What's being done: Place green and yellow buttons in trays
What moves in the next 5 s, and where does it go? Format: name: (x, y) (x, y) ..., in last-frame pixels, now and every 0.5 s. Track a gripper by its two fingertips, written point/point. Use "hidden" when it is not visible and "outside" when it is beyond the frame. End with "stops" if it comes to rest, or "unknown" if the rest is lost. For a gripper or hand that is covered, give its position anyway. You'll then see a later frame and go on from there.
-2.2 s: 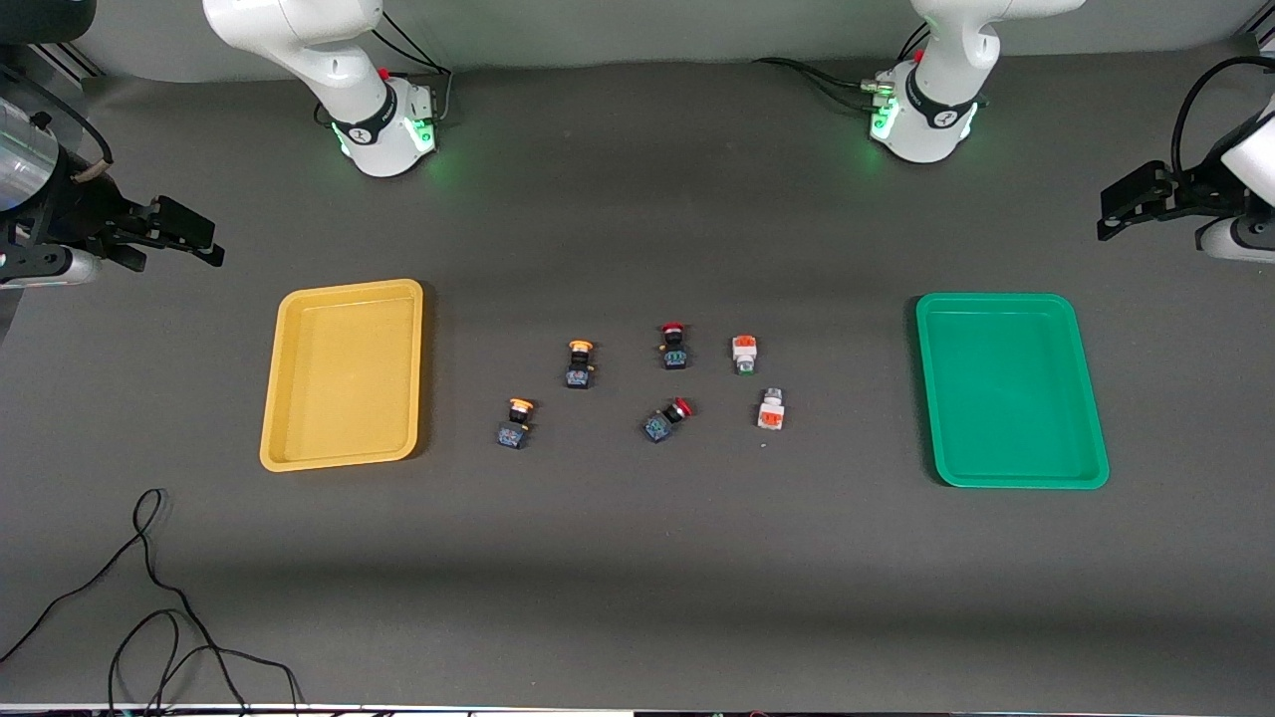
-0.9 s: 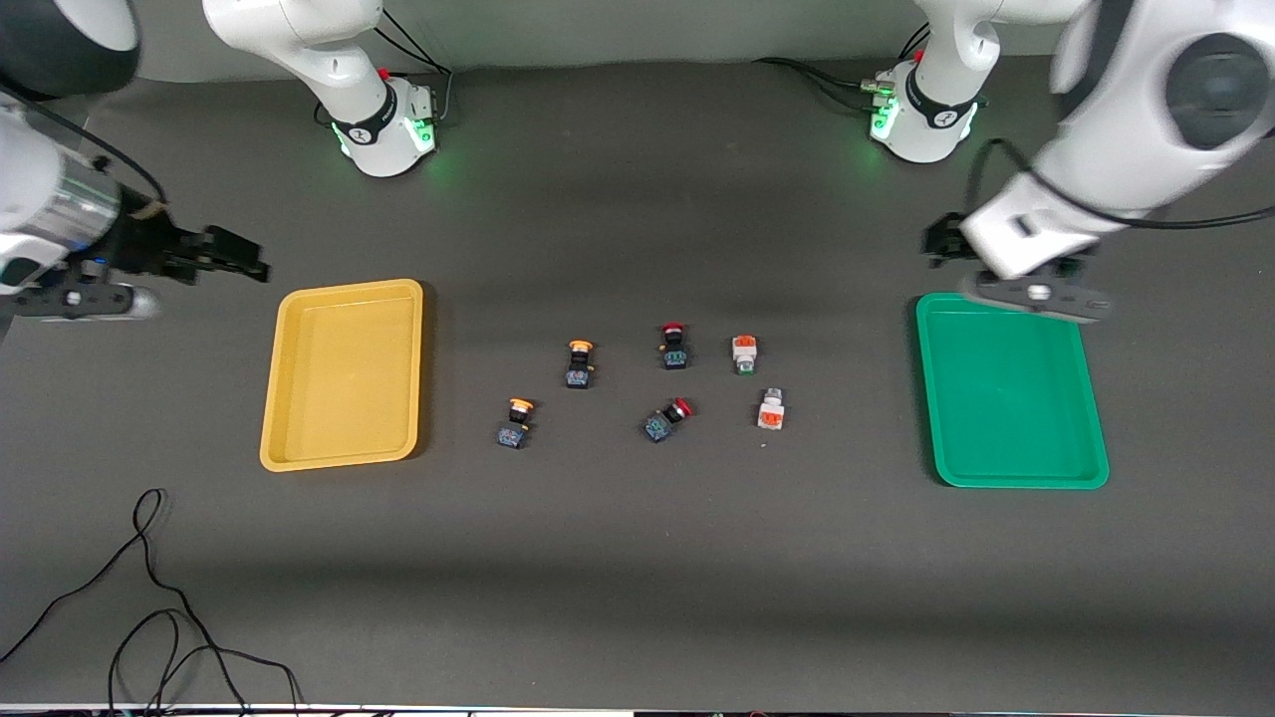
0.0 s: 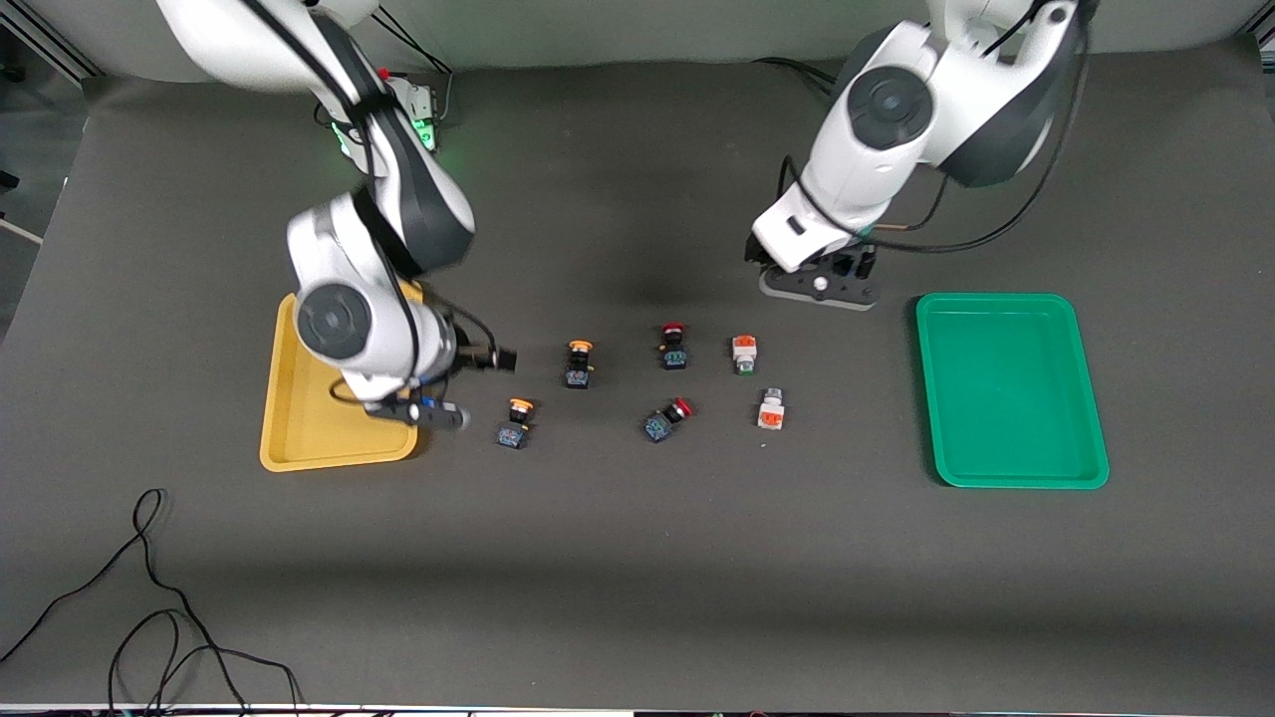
yellow-capped black button: (516, 422) (516, 422) (515, 423) (441, 404) (309, 368) (279, 367) (306, 372) (333, 376) (345, 378) stops
white and orange button: (743, 353) (743, 353) hidden hidden hidden hidden hidden (980, 400) (980, 400) hidden hidden
robot's left gripper: (766, 270)/(831, 281) (733, 313)/(789, 319) (727, 345)/(779, 347) (728, 349)/(774, 351) (731, 350)/(754, 350) (738, 351)/(762, 349) (880, 336)/(908, 334) (990, 380)/(1016, 380) (967, 397)/(999, 397) (1005, 406)/(1069, 407) (867, 404)/(930, 411)
robot's right gripper: (444, 352)/(502, 361) (476, 410)/(526, 420) (491, 415)/(528, 422) (462, 418)/(485, 423) (292, 339)/(318, 346) (285, 360)/(306, 364) (324, 364)/(344, 367) (316, 363)/(361, 370) (528, 324)/(582, 337) (567, 357)/(617, 370) (560, 369)/(607, 380)

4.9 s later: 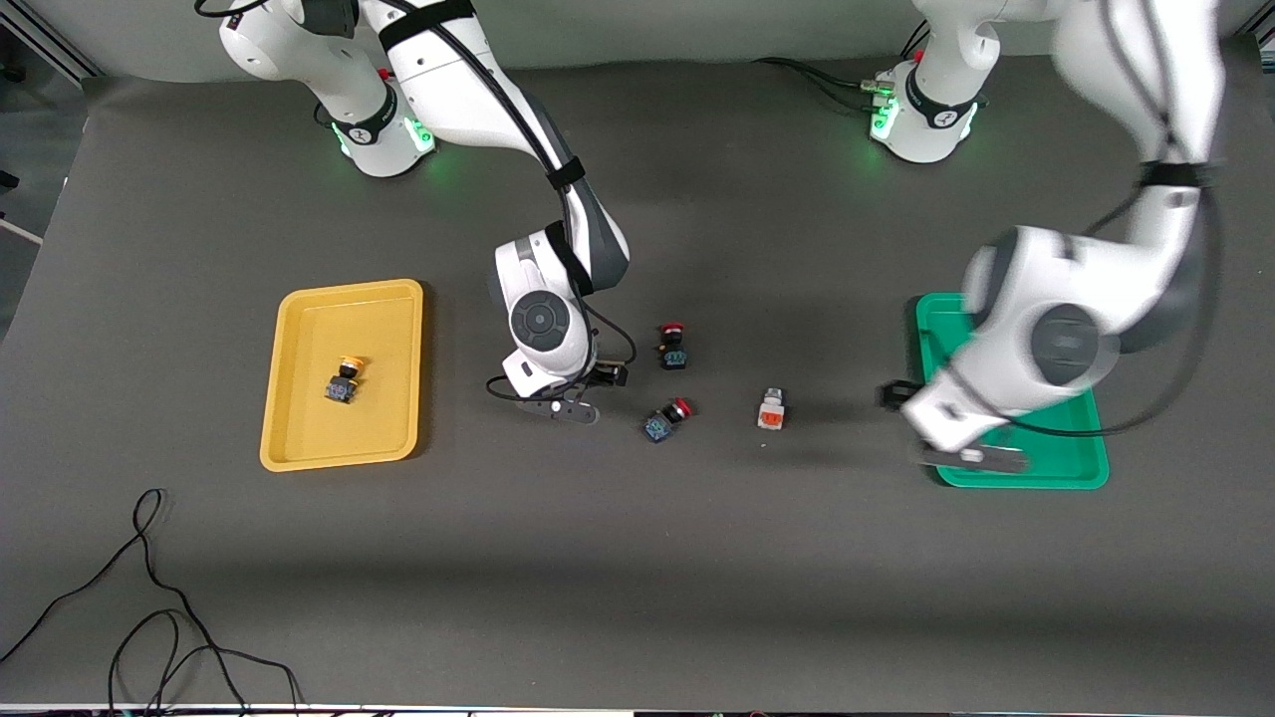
yellow-capped black button: hidden hidden hidden (341, 370) (357, 372) (377, 374) stops
white and orange button: (771, 408) hidden hidden hidden hidden (966, 374) (1053, 389) (1026, 398) stops
robot's left gripper: (899, 407)/(963, 413) (760, 404)/(816, 412) (751, 419)/(801, 426) (757, 418)/(779, 419) (781, 408)/(806, 407) (977, 392)/(1005, 393) (1038, 405)/(1063, 406) (1015, 409)/(1063, 413) (1117, 375)/(1188, 381) (1128, 286)/(1212, 295) (1061, 254)/(1147, 265)
robot's right gripper: (560, 370)/(608, 381) (572, 368)/(598, 373) (444, 381)/(469, 383) (321, 376)/(343, 376) (352, 368)/(381, 369) (316, 374)/(365, 371) (211, 343)/(278, 335) (181, 297)/(254, 286) (163, 298)/(236, 287) (143, 282)/(218, 268) (168, 284)/(239, 273)

